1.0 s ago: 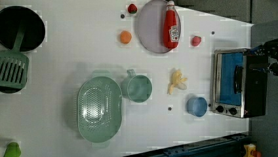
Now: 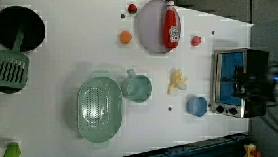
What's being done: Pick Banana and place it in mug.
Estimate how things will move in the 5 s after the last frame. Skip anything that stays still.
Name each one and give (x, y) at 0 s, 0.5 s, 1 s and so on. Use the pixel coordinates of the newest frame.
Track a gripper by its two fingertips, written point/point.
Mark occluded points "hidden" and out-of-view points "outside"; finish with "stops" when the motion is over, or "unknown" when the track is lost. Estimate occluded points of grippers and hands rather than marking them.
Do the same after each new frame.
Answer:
peeled yellow toy banana: (177, 81) (177, 81) (177, 81) (180, 80) (195, 78) (224, 76) (253, 73) (218, 86) (175, 90) (158, 86) (146, 85)
black robot gripper: (221, 80)/(232, 94) (184, 92)/(197, 97) (175, 85)/(188, 88) (174, 84)/(181, 87) (186, 84)/(191, 86) (213, 82)/(217, 85) (240, 81)/(243, 84) (206, 95)/(209, 97) (164, 97)/(167, 99) (148, 91)/(151, 95) (141, 87)/(149, 94)

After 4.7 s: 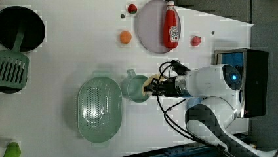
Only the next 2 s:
peeled yellow toy banana: (152, 84) (142, 86) (137, 87) stops
black robot gripper: (143, 88)/(146, 92) (139, 86)/(151, 95) (156, 79)/(172, 93) (181, 72)/(196, 88) outside

